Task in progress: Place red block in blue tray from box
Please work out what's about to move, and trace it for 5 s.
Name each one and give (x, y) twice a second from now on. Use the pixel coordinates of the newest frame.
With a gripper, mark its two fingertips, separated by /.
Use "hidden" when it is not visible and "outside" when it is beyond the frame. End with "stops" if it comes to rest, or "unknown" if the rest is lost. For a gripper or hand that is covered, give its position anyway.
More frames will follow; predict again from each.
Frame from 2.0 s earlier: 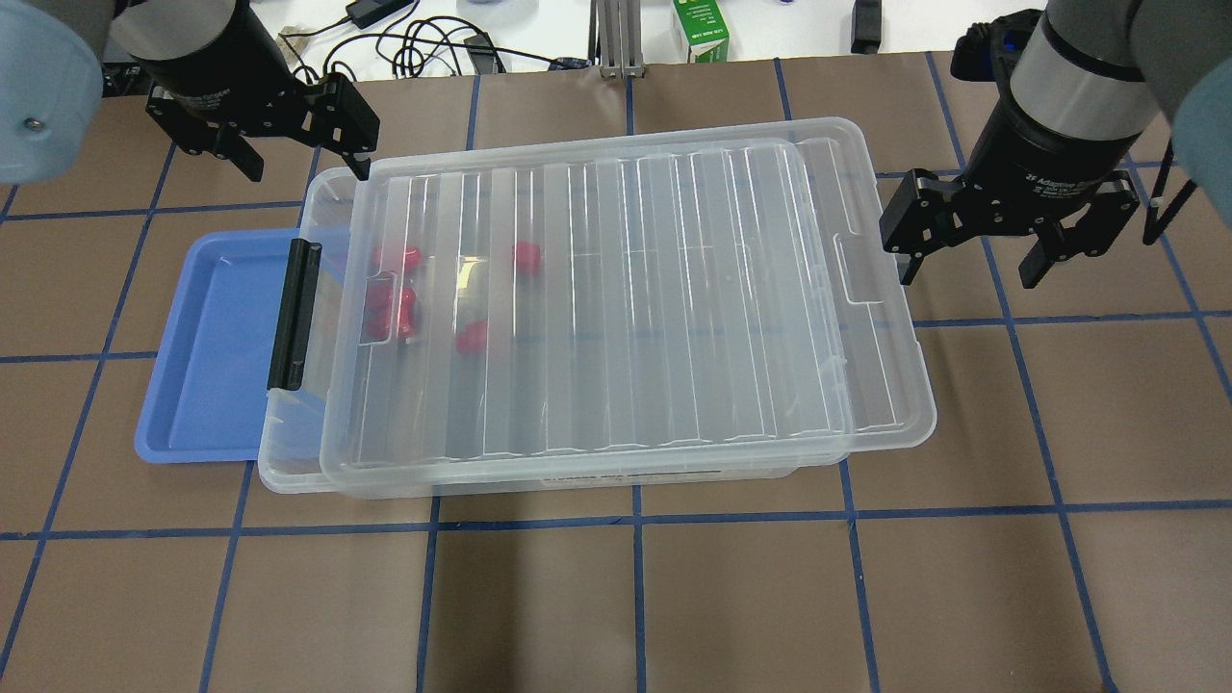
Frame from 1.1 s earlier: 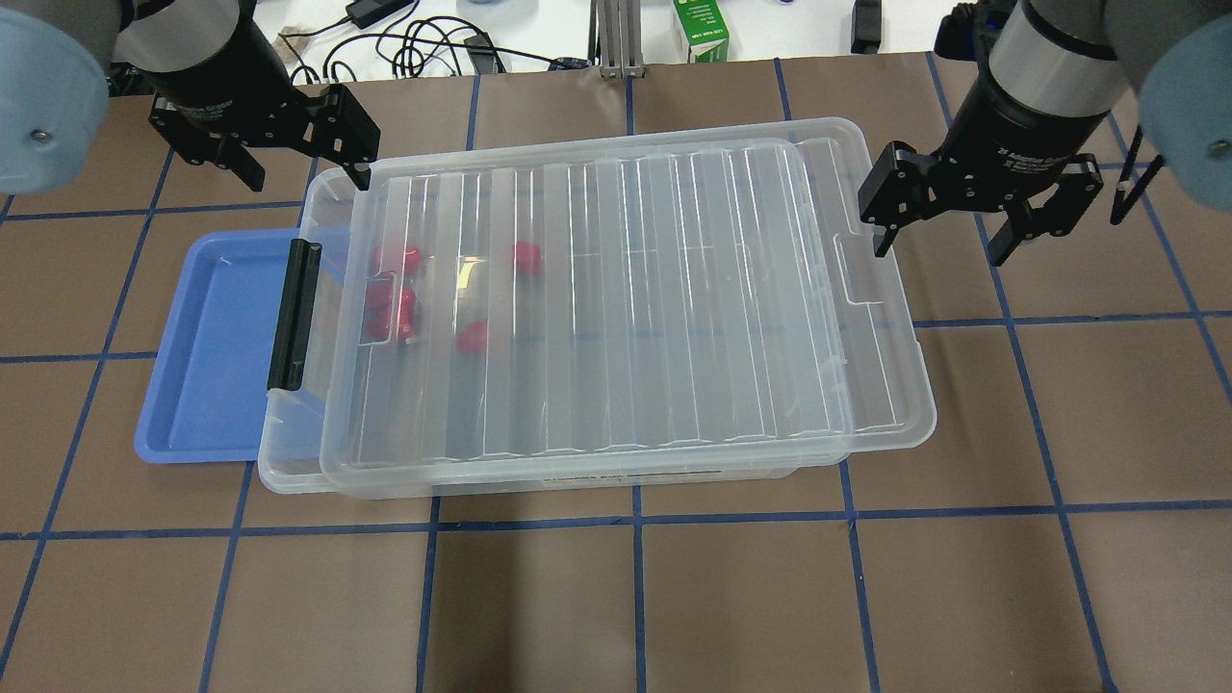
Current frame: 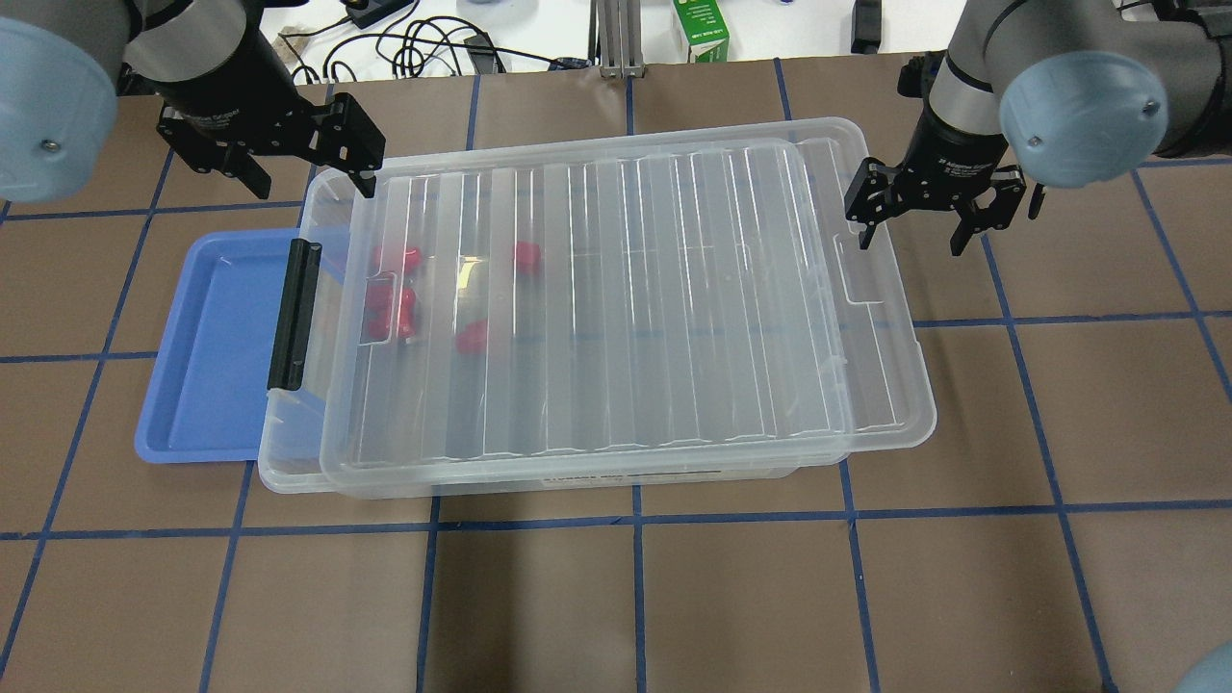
clear plastic lid: (620, 296) (627, 295) (669, 293) (691, 291) (720, 291) (752, 291) (778, 291) (800, 292) (819, 293) stops
robot's right gripper: (866, 244)/(950, 250) (868, 243)/(950, 247) (912, 235)/(995, 240) (935, 235)/(1020, 237) (966, 234)/(1051, 236) (993, 236)/(1078, 237) (1024, 241)/(1110, 239) (1039, 244)/(1127, 240) (1068, 247)/(1157, 242) stops

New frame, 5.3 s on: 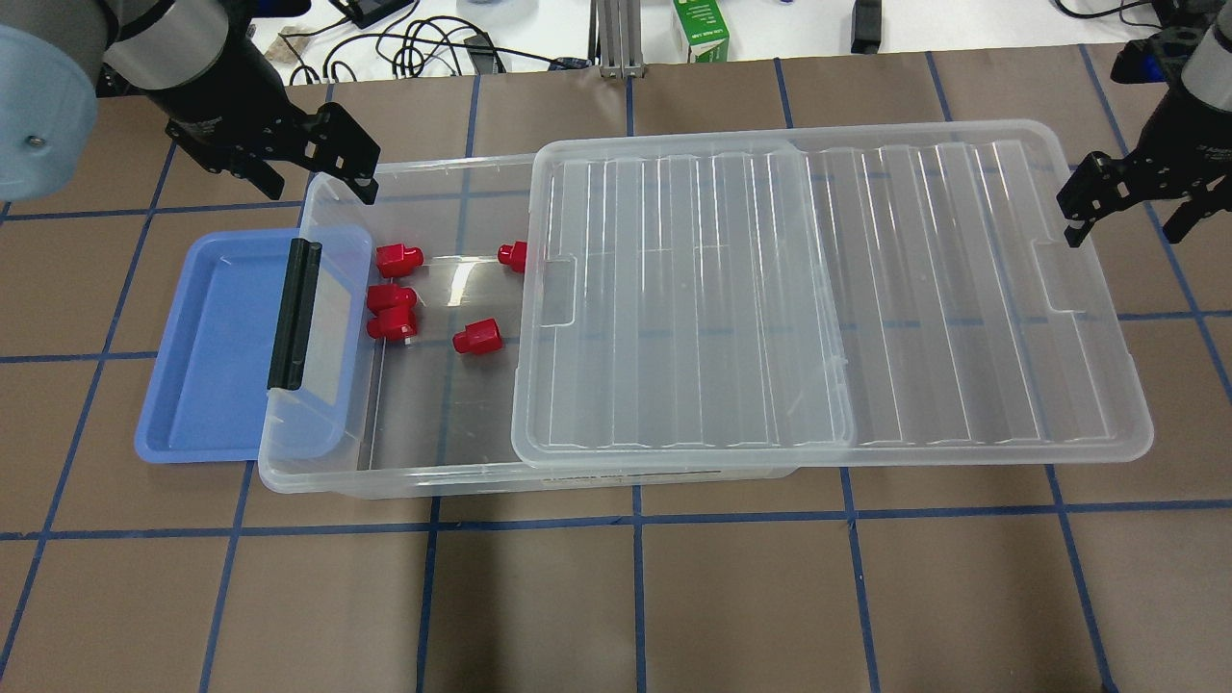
red block: (477, 339) (477, 339) (477, 339) (477, 339) (477, 339) (477, 339) (479, 332) (468, 309) (443, 285) (363, 272) (244, 255)
robot's left gripper: (285, 194)/(371, 198) (349, 236)/(412, 257) (398, 293)/(451, 326) (427, 312)/(474, 349) (438, 325)/(484, 359) (443, 320)/(488, 354) (449, 313)/(492, 345) (466, 318)/(484, 331) (446, 284)/(465, 295) (351, 269)/(376, 279) (221, 251)/(249, 254)
robot's right gripper: (1074, 240)/(1167, 236) (1096, 231)/(1196, 227) (1140, 230)/outside (1149, 235)/outside (1153, 234)/outside (1151, 232)/outside (1158, 229)/outside (1162, 223)/outside (1161, 220)/outside (1158, 218)/outside (1137, 196)/outside

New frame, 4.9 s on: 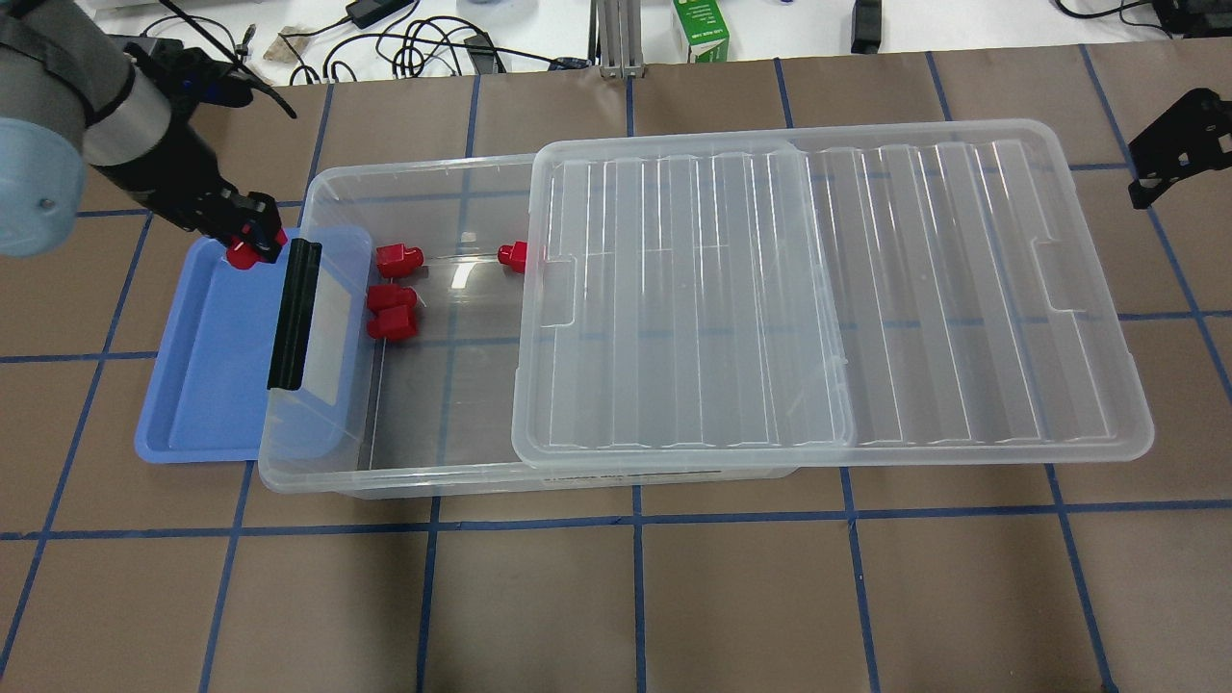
clear plastic lid: (824, 293) (824, 293) (824, 293) (824, 293) (824, 293) (824, 293) (821, 293) (791, 292) (756, 291) (722, 291) (678, 292)
red block: (254, 248) (208, 279) (230, 323) (257, 352) stops
robot's left gripper: (246, 251)/(274, 256) (192, 284)/(216, 282) (226, 329)/(247, 326) (223, 338)/(257, 333) (167, 307)/(228, 298) (171, 215)/(253, 208) (196, 191)/(294, 193) (224, 205)/(321, 208) (236, 199)/(332, 204) stops
robot's right gripper: (1140, 198)/outside (1114, 215)/outside (1128, 213)/(1230, 211) (1151, 221)/outside (1134, 235)/(1221, 230) (1107, 271)/(1189, 268) (1093, 277)/(1174, 274) (1057, 270)/(1137, 268) (1024, 262)/(1105, 261) (990, 256)/(1070, 258) (946, 254)/(1027, 260)

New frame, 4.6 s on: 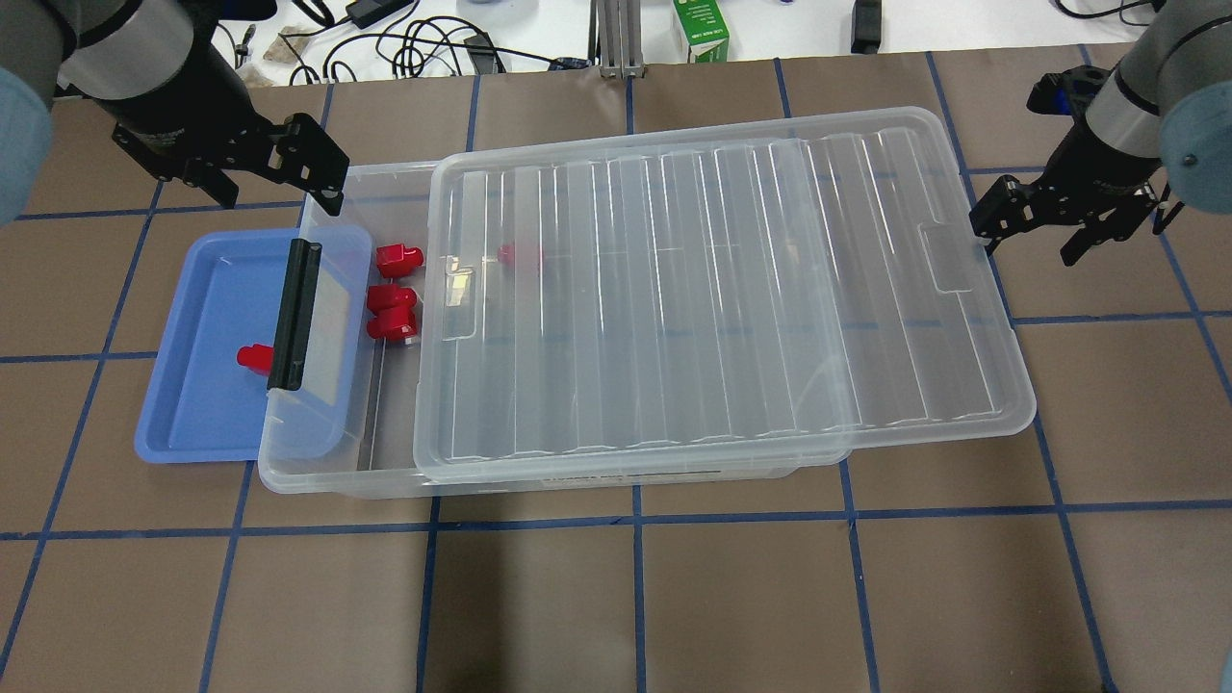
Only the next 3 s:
clear plastic lid: (714, 291) (667, 293) (627, 296) (607, 298) (595, 298) stops
robot's right gripper: (981, 255)/(1062, 258) (936, 254)/(1017, 260) (899, 254)/(979, 263) (873, 258)/(952, 268) (885, 222)/(969, 231) (908, 196)/(1009, 204) (862, 226)/(971, 228)

